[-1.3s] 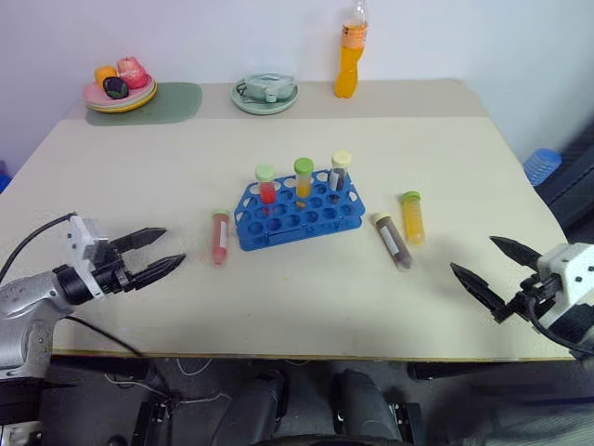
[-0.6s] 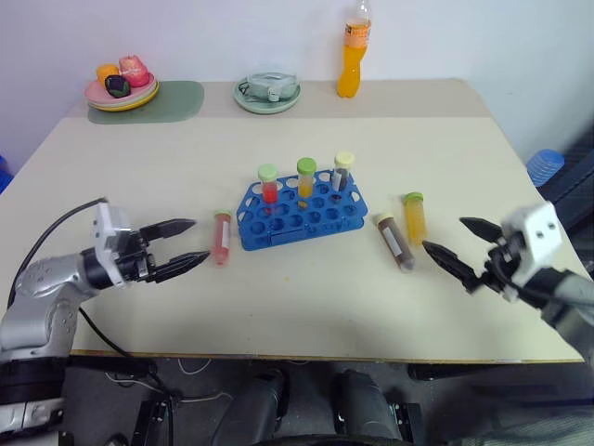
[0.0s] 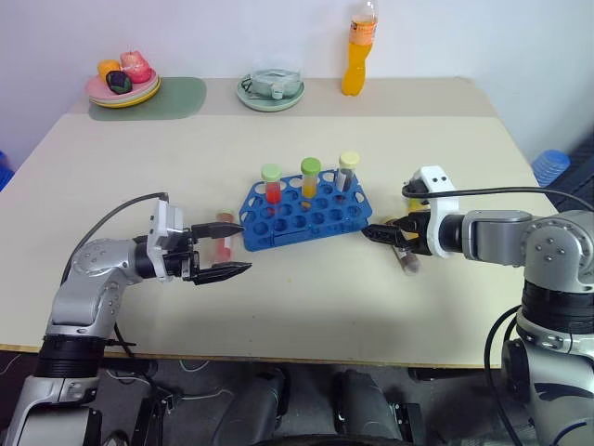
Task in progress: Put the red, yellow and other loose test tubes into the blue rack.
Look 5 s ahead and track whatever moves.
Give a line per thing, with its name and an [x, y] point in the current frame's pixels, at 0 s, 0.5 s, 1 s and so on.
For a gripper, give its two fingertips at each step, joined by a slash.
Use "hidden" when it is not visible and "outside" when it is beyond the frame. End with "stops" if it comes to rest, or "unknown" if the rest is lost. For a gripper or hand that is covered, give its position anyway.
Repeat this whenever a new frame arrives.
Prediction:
brown test tube with cream cap: [400, 244] [416, 241] [431, 238] [445, 236] [448, 235] [444, 237] [415, 228] [380, 216] [349, 198] [350, 179] [345, 181]
yellow test tube with green cap: [420, 220] [437, 223] [454, 226] [467, 229] [468, 229] [472, 229] [474, 230] [475, 230] [476, 229] [469, 224] [460, 222]
red test tube with pale green cap: [224, 238] [223, 238] [222, 238] [222, 238] [222, 238] [222, 238] [222, 238] [223, 238] [223, 238] [218, 239] [211, 241]
left gripper: [244, 229]/[251, 265] [245, 232]/[253, 269] [247, 236]/[254, 273] [248, 239]/[255, 276] [248, 241]/[254, 277] [246, 244]/[254, 279] [245, 243]/[253, 279] [245, 242]/[253, 277] [244, 239]/[254, 273] [245, 230]/[257, 261] [243, 228]/[256, 258]
right gripper: [362, 230]/[374, 229] [372, 222]/[381, 223] [381, 213]/[389, 217] [396, 208]/[401, 213] [408, 212]/[414, 217] [406, 219]/[413, 224] [386, 219]/[395, 217] [361, 216]/[373, 205] [337, 202]/[352, 186] [337, 177]/[357, 168] [334, 176]/[354, 171]

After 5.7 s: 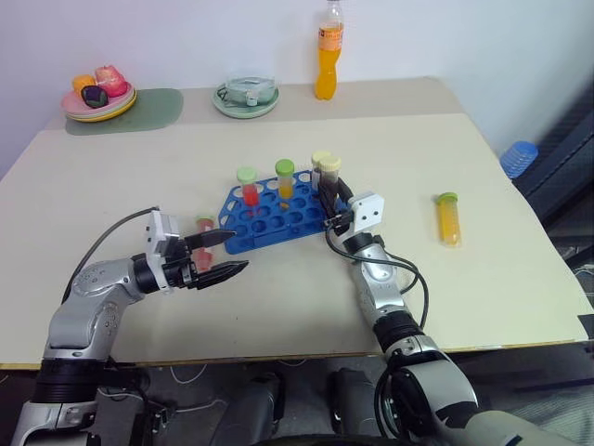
brown test tube with cream cap: [329, 186] [337, 201] [337, 200] [337, 198] [335, 198] [336, 198] [337, 198] [335, 198] stops
yellow test tube with green cap: [449, 219] [454, 221] [454, 220] [455, 220] [459, 219] [424, 248] [343, 230] [303, 204] [288, 197] stops
left gripper: [237, 232]/[249, 262] [239, 228]/[252, 256] [254, 228]/[266, 259] [269, 229]/[280, 261] [268, 234]/[279, 265] [260, 240]/[271, 270] [258, 237]/[268, 269] [254, 230]/[265, 261] [248, 231]/[261, 259] [241, 233]/[254, 261] [233, 236]/[246, 263]
right gripper: [318, 182]/[338, 177] [322, 195]/[361, 174] [371, 198]/[396, 185] [420, 201]/[431, 197] [444, 210]/[450, 200] [408, 248]/[418, 234] [331, 234]/[345, 217] [290, 203]/[309, 190] [274, 192]/[295, 184] [276, 190]/[298, 182] [278, 188]/[300, 181]

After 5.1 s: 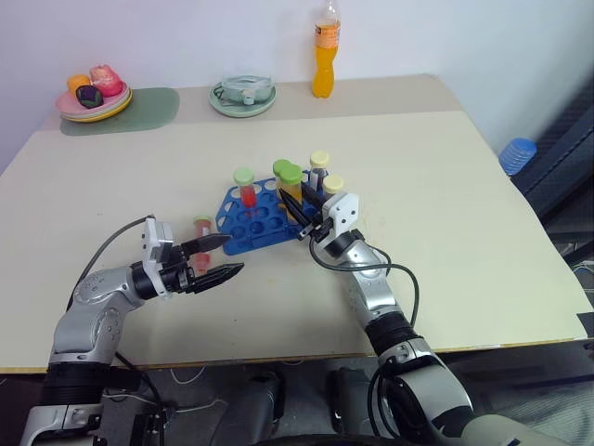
brown test tube with cream cap: [331, 201] [332, 200] [333, 199] [334, 198] [335, 198] [340, 198] [340, 198] [340, 198] [342, 198] [346, 198] [350, 199]
yellow test tube with green cap: [292, 194] [293, 198] [294, 204] [295, 208] [296, 208] [301, 208] [302, 207] [301, 207] [303, 207] [307, 208] [310, 208]
red test tube with pale green cap: [201, 244] [202, 244] [203, 243] [203, 242] [204, 242] [209, 241] [201, 243] [194, 245] [186, 243] [196, 216] [243, 193]
left gripper: [231, 237]/[244, 264] [228, 231]/[242, 257] [223, 224]/[240, 248] [210, 211]/[231, 230] [174, 186]/[198, 188] [201, 207]/[196, 211] [207, 221]/[202, 228] [204, 224]/[200, 233] [195, 225]/[191, 234] [199, 202]/[204, 211] [237, 178]/[255, 189]
right gripper: [278, 188]/[301, 181] [278, 194]/[303, 180] [277, 202]/[305, 179] [284, 217]/[314, 186] [325, 251]/[350, 213] [355, 235]/[380, 192] [353, 240]/[377, 196] [358, 265]/[374, 216] [361, 286]/[370, 235] [358, 285]/[369, 235] [366, 276]/[381, 231]

